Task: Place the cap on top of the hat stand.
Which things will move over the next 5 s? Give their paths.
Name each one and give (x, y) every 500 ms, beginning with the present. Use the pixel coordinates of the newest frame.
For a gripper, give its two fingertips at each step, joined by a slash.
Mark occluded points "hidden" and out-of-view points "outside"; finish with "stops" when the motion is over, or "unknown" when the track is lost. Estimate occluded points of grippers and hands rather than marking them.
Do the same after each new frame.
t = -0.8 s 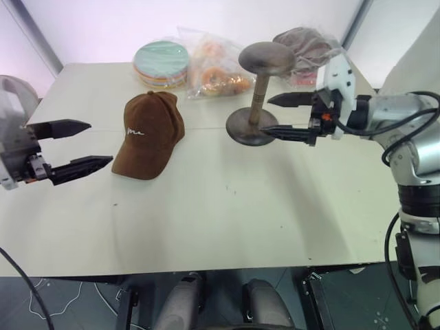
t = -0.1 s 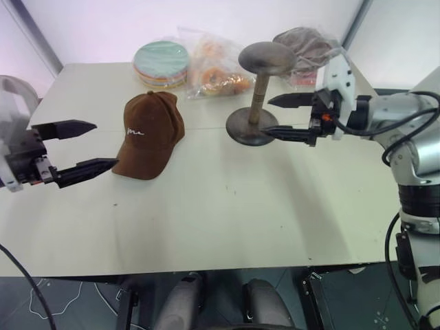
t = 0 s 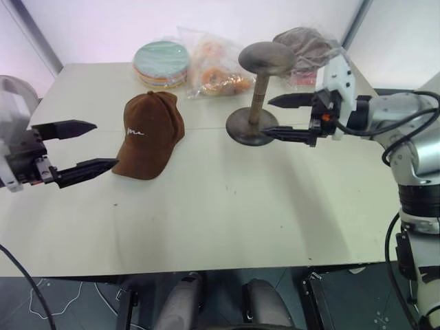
brown baseball cap: (150, 135) (150, 135) (150, 135) (150, 135) (150, 135) (150, 135) (150, 134) (150, 134) (151, 133) (152, 111) (164, 50)
left gripper: (97, 126)/(119, 160) (82, 145)/(105, 177) (67, 163)/(91, 195) (66, 174)/(90, 204) (80, 166)/(101, 193) (94, 157)/(113, 181) (102, 150)/(118, 169) (107, 149)/(115, 160) (111, 148)/(113, 152) (111, 132)/(113, 135) (126, 88)/(128, 92)
right gripper: (267, 102)/(259, 131) (264, 104)/(256, 132) (260, 106)/(252, 134) (260, 108)/(252, 136) (265, 109)/(256, 138) (270, 110)/(261, 140) (273, 110)/(264, 139) (274, 109)/(264, 138) (274, 109)/(265, 138) (275, 106)/(265, 135) (292, 93)/(279, 122)

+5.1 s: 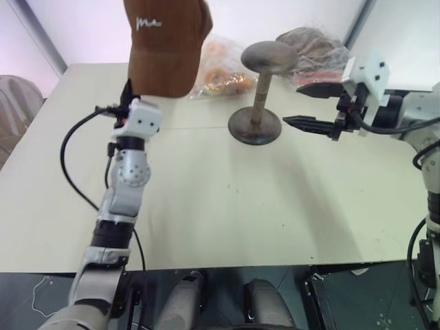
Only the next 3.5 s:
brown baseball cap: (167, 36) (211, 42) (254, 48) (280, 60) (280, 84) (279, 90) (273, 91) (270, 90)
left gripper: (129, 78)/(132, 82) (169, 83)/(172, 87) (209, 88)/(212, 91) (236, 100)/(239, 103) (243, 118)/(246, 121) (244, 122)/(247, 125) (243, 122)/(256, 141) (241, 140)/(260, 162)
right gripper: (296, 90)/(283, 119) (308, 93)/(293, 121) (319, 96)/(303, 123) (326, 99)/(309, 126) (327, 102)/(310, 128) (328, 102)/(311, 129) (328, 100)/(311, 126) (326, 97)/(309, 124)

